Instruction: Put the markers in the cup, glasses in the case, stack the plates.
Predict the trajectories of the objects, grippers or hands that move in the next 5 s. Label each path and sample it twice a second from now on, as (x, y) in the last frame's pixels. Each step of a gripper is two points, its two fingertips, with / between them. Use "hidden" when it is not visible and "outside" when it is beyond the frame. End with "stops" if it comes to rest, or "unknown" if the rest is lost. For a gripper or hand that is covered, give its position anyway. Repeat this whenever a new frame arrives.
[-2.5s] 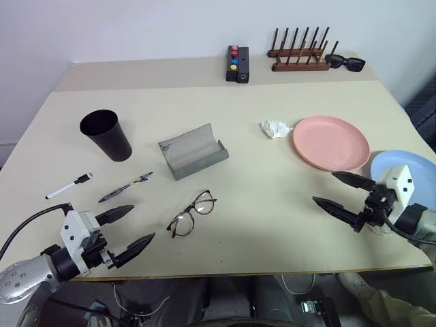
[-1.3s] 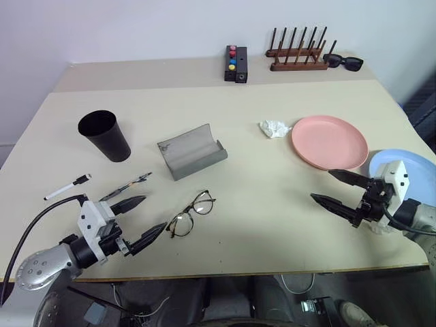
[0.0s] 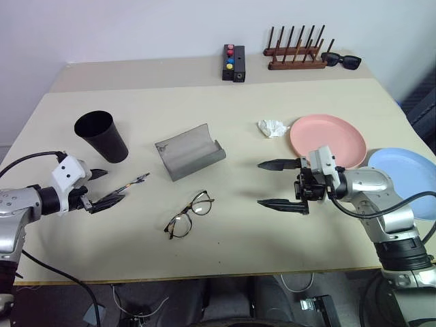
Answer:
patterned ballpoint pen: (123, 188) (123, 188) (123, 188) (123, 190) (132, 162) (141, 133) (137, 89) (70, 63) (37, 76) (34, 83) (53, 82)
left gripper: (108, 172)/(125, 195) (114, 170)/(127, 193) (119, 170)/(128, 195) (127, 187)/(128, 191) (135, 159)/(137, 163) (143, 131)/(146, 135) (138, 87)/(142, 90) (67, 63)/(73, 63) (34, 76)/(41, 75) (31, 83)/(38, 81) (48, 79)/(56, 78)
right gripper: (258, 166)/(257, 201) (248, 157)/(247, 194) (249, 157)/(248, 195) (251, 158)/(249, 196) (247, 154)/(245, 191) (243, 149)/(240, 186) (238, 140)/(232, 175) (232, 121)/(223, 154) (224, 119)/(217, 151) stops

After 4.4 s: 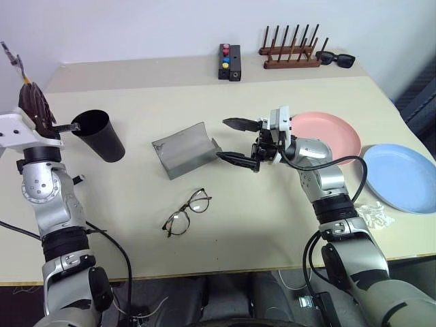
patterned ballpoint pen: (29, 84) (51, 80) (60, 89) hidden (91, 135) (97, 133) (95, 133) (97, 132) (95, 133) (98, 132) (101, 132)
white marker with black cap: (61, 189) (59, 189) (59, 189) (59, 189) (52, 195) (57, 191) (57, 191) (57, 191) (57, 191) (74, 200) (91, 209)
left gripper: (27, 84)/(33, 82) (48, 79)/(54, 78) (49, 81)/(63, 80) (36, 77)/(75, 73) (21, 107)/(58, 110) (1, 153)/(36, 172) (59, 163)/(79, 185) (58, 178)/(80, 198) (56, 181)/(80, 200) (74, 191)/(91, 206) (92, 202)/(103, 212)
right gripper: (222, 121)/(216, 153) (224, 119)/(217, 151) (224, 117)/(217, 150) (225, 117)/(217, 149) (230, 133)/(225, 165) (225, 143)/(223, 178) (213, 146)/(211, 183) (214, 144)/(211, 180) (213, 143)/(210, 179) (215, 143)/(211, 179) (217, 142)/(212, 178)

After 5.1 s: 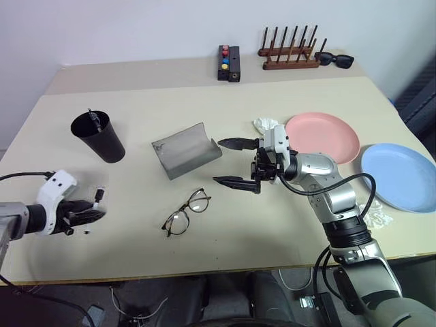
white marker with black cap: (94, 211) (97, 213) (101, 213) (103, 213) (104, 210) (117, 187) (131, 164) (94, 111) (48, 80) (65, 86) hidden
left gripper: (95, 204)/(106, 213) (97, 202)/(109, 211) (99, 217)/(113, 223) (102, 215)/(116, 218) (104, 213)/(106, 215) (117, 190)/(120, 193) (130, 168)/(134, 170) (95, 116)/(100, 116) (51, 86)/(56, 84) (66, 91)/(71, 89) (61, 92)/(87, 89)
right gripper: (217, 142)/(213, 178) (217, 142)/(213, 177) (221, 140)/(216, 175) (221, 140)/(216, 175) (223, 142)/(218, 177) (227, 153)/(225, 189) (231, 165)/(233, 201) (231, 164)/(232, 199) (230, 160)/(230, 195) stops

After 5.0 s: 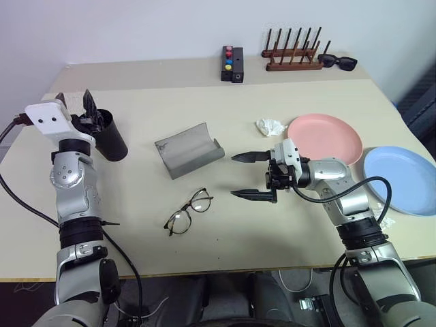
gray folding glasses case: (189, 151) (189, 151) (187, 151) (185, 151) (184, 151) (180, 149) (183, 154) (191, 168) stops
left gripper: (61, 92)/(87, 89) (67, 82)/(97, 77) (144, 112)/(167, 123) (158, 133)/(174, 144) (169, 149)/(179, 159) (175, 162)/(182, 169) (169, 168)/(174, 174) (173, 179)/(177, 186) (175, 181)/(179, 188) (176, 176)/(177, 195) (178, 171)/(178, 188)
right gripper: (231, 158)/(230, 192) (231, 157)/(230, 190) (240, 142)/(232, 172) (252, 142)/(241, 171) (263, 146)/(249, 174) (272, 149)/(256, 176) stops

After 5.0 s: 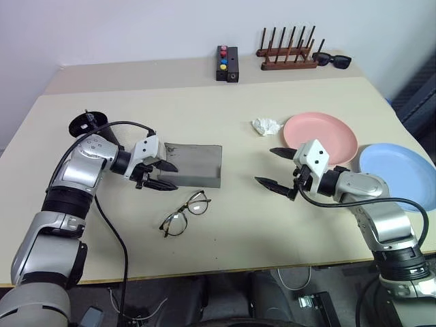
tortoiseshell eyeglasses: (185, 214) (185, 214) (185, 214) (188, 213) (190, 212) (191, 212) (191, 183) (187, 152) (190, 163) (191, 165) (193, 167)
left gripper: (178, 171)/(178, 188) (180, 165)/(181, 182) (163, 178)/(166, 193) (172, 193)/(175, 206) (183, 200)/(186, 209) (191, 206)/(194, 211) (190, 180)/(192, 185) (187, 151)/(188, 155) (190, 163)/(191, 167) (192, 166)/(193, 170) (194, 168)/(195, 172)
right gripper: (269, 150)/(254, 177) (277, 155)/(265, 185) (285, 178)/(274, 208) (284, 177)/(273, 208) (284, 176)/(273, 207) (284, 175)/(272, 205) (285, 175)/(273, 205) (280, 173)/(268, 203) stops

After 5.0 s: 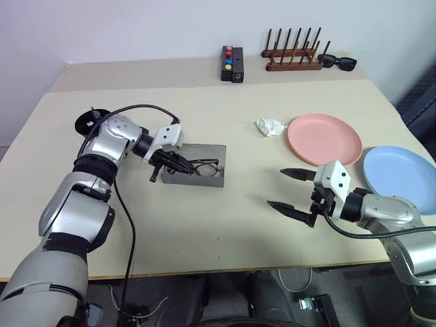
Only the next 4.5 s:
gray folding glasses case: (195, 165) (195, 165) (196, 164) (196, 164) (196, 164) (196, 164) (196, 169) (195, 178) stops
left gripper: (194, 168)/(195, 172) (197, 154)/(197, 168) (202, 136)/(199, 163) (195, 124)/(197, 136) (196, 127)/(199, 133) (200, 133)/(202, 136) (200, 144)/(202, 147) (193, 161)/(196, 165) (198, 159)/(200, 162) (208, 132)/(211, 137)
right gripper: (279, 170)/(266, 201) (280, 171)/(267, 202) (281, 172)/(268, 202) (279, 172)/(266, 202) (276, 172)/(264, 201) (276, 171)/(263, 200) (285, 174)/(272, 201) (300, 181)/(286, 208) (295, 177)/(281, 205) (299, 171)/(284, 198)

